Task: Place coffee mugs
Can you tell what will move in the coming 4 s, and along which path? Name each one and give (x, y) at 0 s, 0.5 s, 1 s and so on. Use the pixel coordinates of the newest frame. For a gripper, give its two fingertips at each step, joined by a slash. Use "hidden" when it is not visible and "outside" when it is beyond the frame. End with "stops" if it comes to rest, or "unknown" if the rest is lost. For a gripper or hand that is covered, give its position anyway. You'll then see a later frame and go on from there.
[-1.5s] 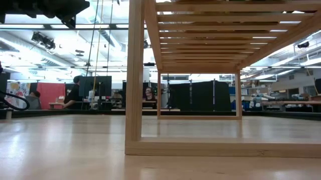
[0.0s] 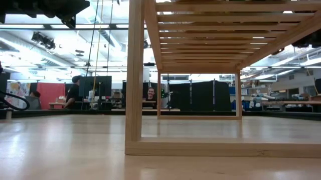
robot's left gripper: (90, 4)/outside (90, 4)/outside (89, 13)/(86, 8) (77, 11)/(72, 6) (81, 30)/(76, 26) (85, 43)/(82, 40) (85, 44)/(81, 42) (85, 41)/(82, 38) (85, 40)/(82, 37)
robot's right gripper: (258, 23)/(255, 27) (258, 32)/(254, 34) (255, 34)/(252, 36) stops

